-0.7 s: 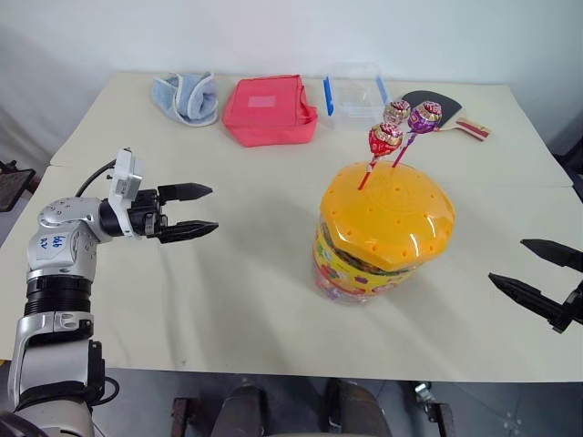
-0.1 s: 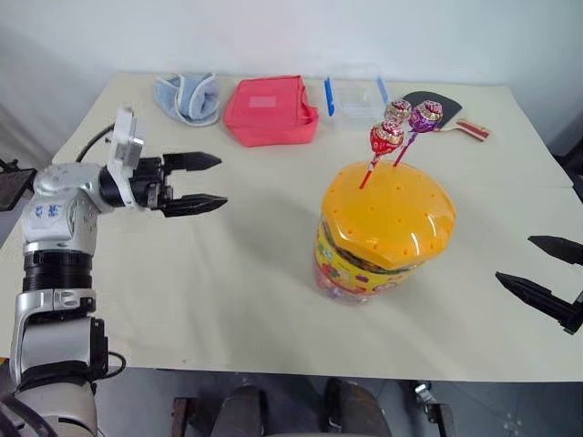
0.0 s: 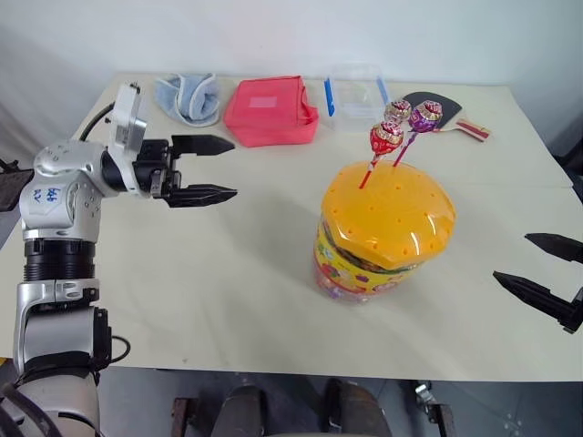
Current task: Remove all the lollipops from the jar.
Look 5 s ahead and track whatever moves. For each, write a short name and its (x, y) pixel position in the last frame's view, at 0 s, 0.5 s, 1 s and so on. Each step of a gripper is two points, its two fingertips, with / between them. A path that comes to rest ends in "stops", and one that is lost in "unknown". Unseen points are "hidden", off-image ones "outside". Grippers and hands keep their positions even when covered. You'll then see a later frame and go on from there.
red lollipop: (381, 151) (381, 151) (381, 151) (379, 135) (304, 153) (216, 188) (168, 227) (171, 231) (171, 231) hidden hidden
white lollipop: (394, 123) (394, 123) (394, 123) (394, 123) (394, 123) (394, 123) (394, 123) (392, 122) (383, 117) (393, 117) (393, 117)
purple lollipop: (418, 128) (418, 128) (418, 128) (416, 125) (416, 124) (418, 125) (418, 125) (417, 124) (409, 121) (417, 123) (417, 123)
left gripper: (235, 146)/(238, 192) (311, 144)/(306, 194) (386, 142)/(374, 196) (398, 145)/(394, 159) (319, 162)/(316, 167) (226, 192)/(223, 195) (170, 221)/(172, 229) (177, 174)/(199, 198) (303, 96)/(316, 135) (327, 97)/(322, 145) (374, 113)/(374, 156)
right gripper: (525, 236)/(493, 273) (533, 215)/(496, 257) (542, 194)/(498, 241) (540, 195)/(496, 248) (522, 188)/(484, 244) (507, 183)/(473, 237) (500, 175)/(468, 227) (505, 173)/(472, 224) (531, 157)/(493, 212) (549, 156)/(504, 215) (550, 154)/(504, 211)

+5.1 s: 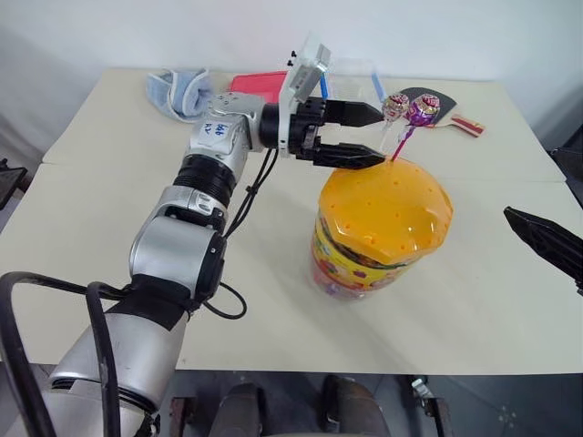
white lollipop: (393, 117) (400, 86) (397, 18) (212, 179) (208, 210) (205, 236) stops
purple lollipop: (417, 123) (417, 123) (413, 122) (413, 122) (415, 122) (415, 123) (412, 122) (412, 119) (468, 59) (514, 150) (495, 248)
left gripper: (384, 117)/(385, 158) (407, 88)/(407, 110) (417, 17)/(418, 23) (222, 180)/(220, 184) (202, 191)/(217, 205) (199, 180)/(225, 204) (244, 140)/(248, 178) (254, 145)/(246, 192) (251, 148)/(244, 195) (246, 167)/(242, 208) (239, 183)/(240, 219)
right gripper: (550, 153)/(504, 210) (551, 155)/(501, 212) (547, 157)/(496, 212) (541, 147)/(497, 202) (528, 147)/(490, 202) (519, 141)/(485, 197) (459, 121)/(428, 171) (396, 111)/(382, 137) (437, 52)/(432, 62) (492, 147)/(487, 152) (491, 242)/(483, 245)

